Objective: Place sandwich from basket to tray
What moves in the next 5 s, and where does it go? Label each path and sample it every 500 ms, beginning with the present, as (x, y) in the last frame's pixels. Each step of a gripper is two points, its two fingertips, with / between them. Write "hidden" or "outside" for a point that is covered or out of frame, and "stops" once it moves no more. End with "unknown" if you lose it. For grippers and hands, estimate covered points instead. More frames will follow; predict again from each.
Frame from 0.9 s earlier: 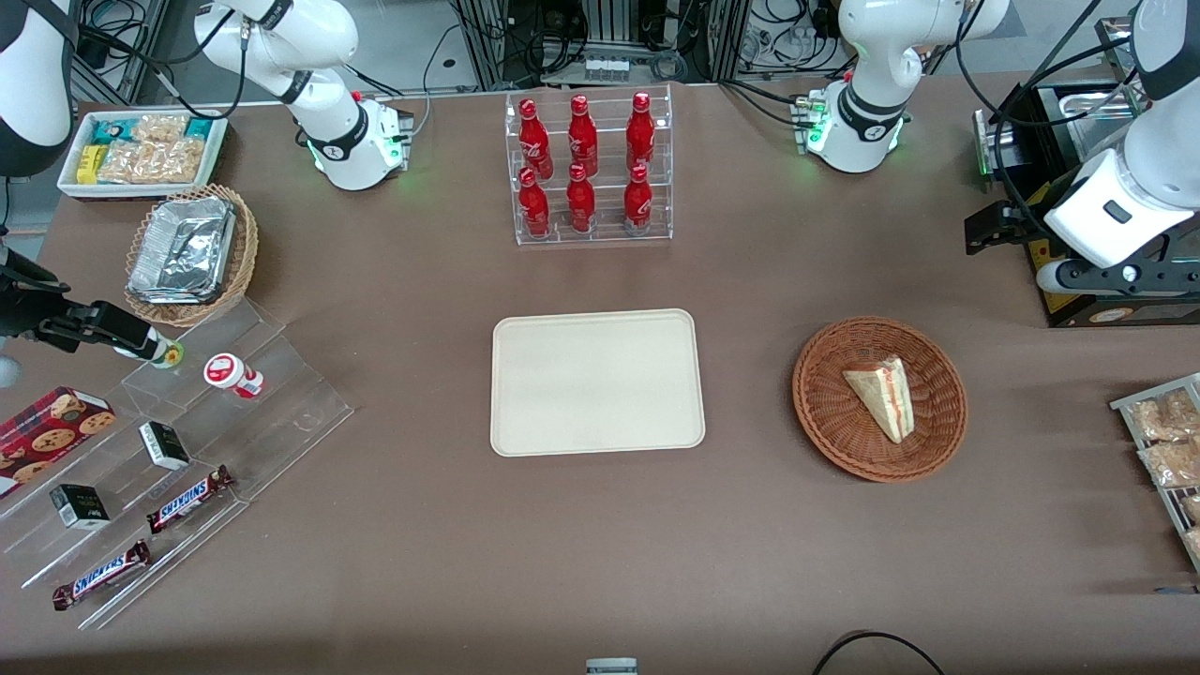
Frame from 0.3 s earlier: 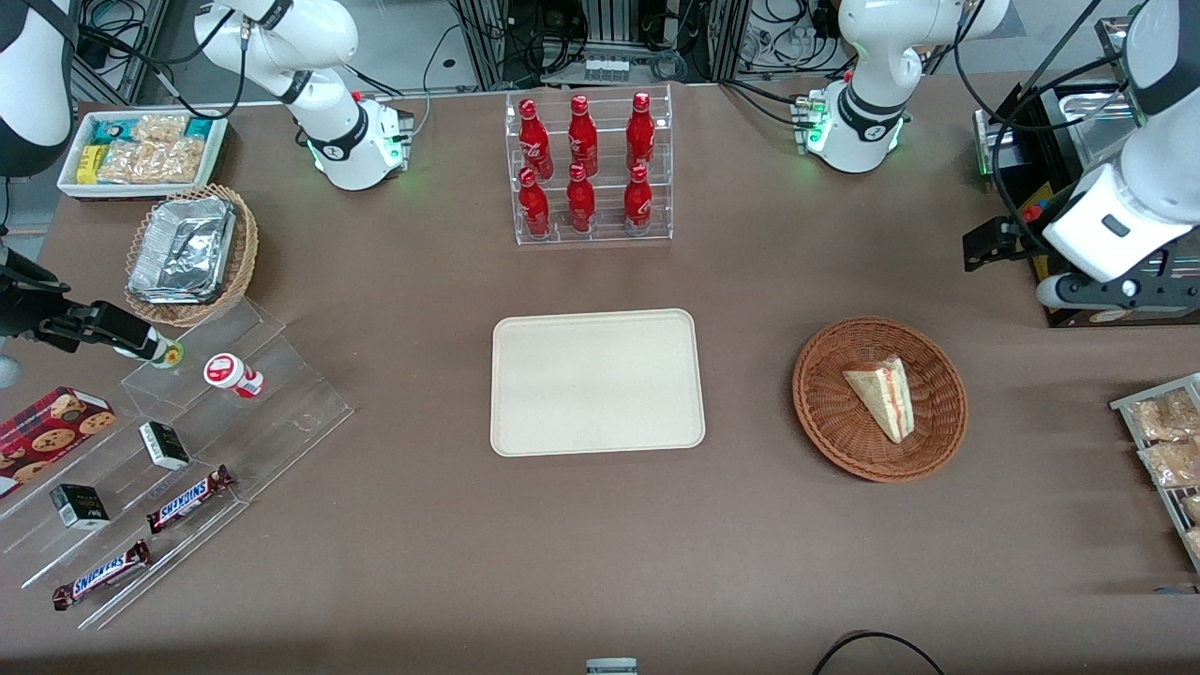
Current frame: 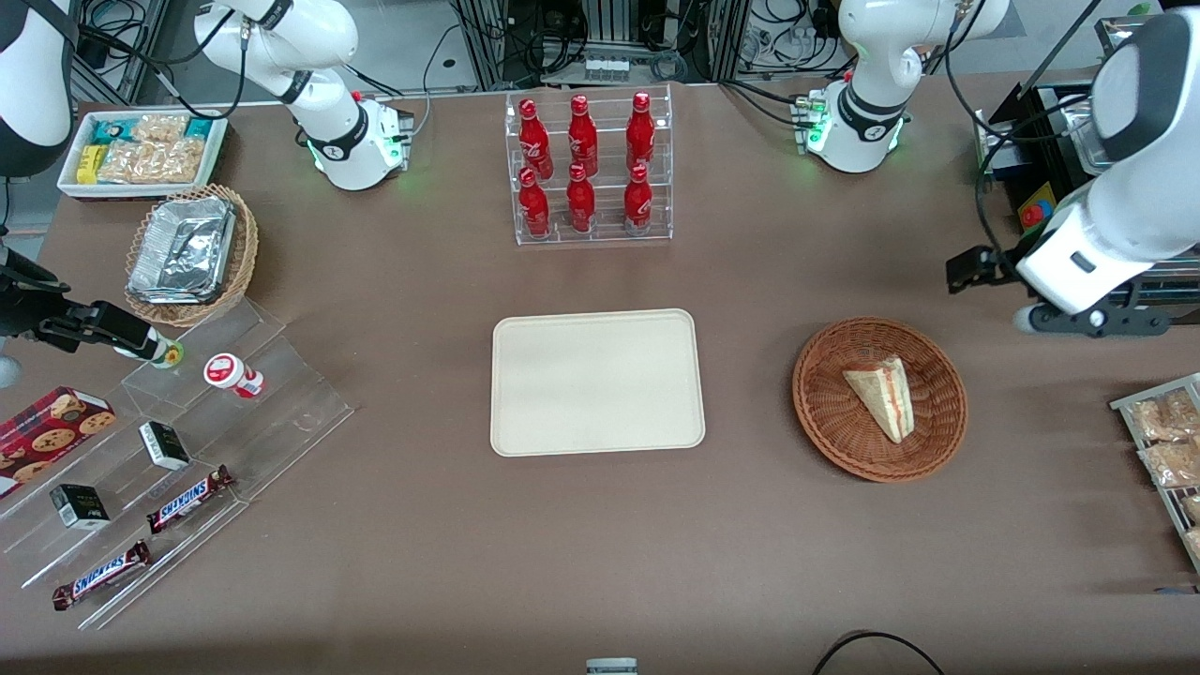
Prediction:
triangular sandwich: (883, 396) (883, 396) (883, 396) (883, 396) (883, 396) (883, 396) (883, 396) (883, 396) (879, 393) (827, 383) (740, 380)
gripper: (954, 288)/(1025, 290) (923, 324)/(988, 326) (895, 349)/(954, 351) (889, 357)/(942, 349) (888, 382)/(930, 356) (877, 385)/(917, 358) (869, 392)/(906, 367) (876, 386)/(891, 376) (885, 379)/(892, 374) (831, 365)/(839, 362) (734, 354)/(743, 353)

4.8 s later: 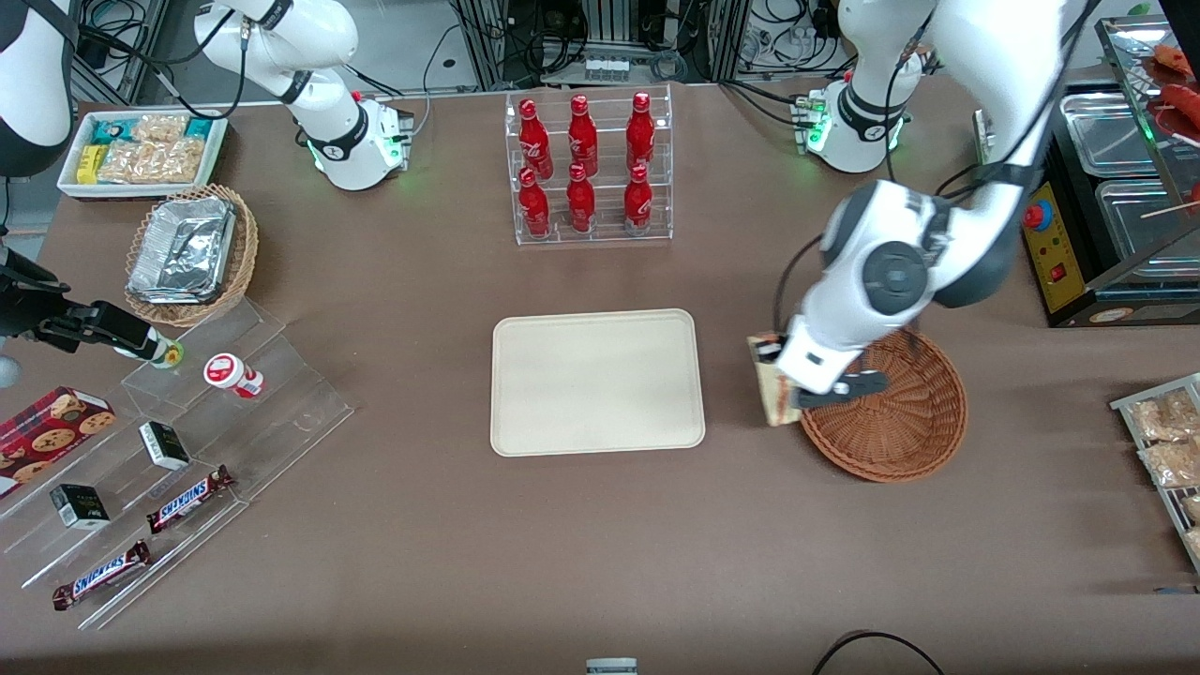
triangular sandwich: (778, 379) (686, 382) (627, 383) (617, 381) (610, 380) stops
gripper: (778, 359)/(786, 357) (685, 355)/(693, 354) (621, 361)/(629, 360) (606, 363)/(614, 361) (599, 359)/(607, 358) (582, 368)/(617, 360) (588, 389)/(639, 374) (643, 391)/(700, 378) (776, 398)/(839, 397) (842, 369)/(908, 375) (915, 314)/(985, 323)

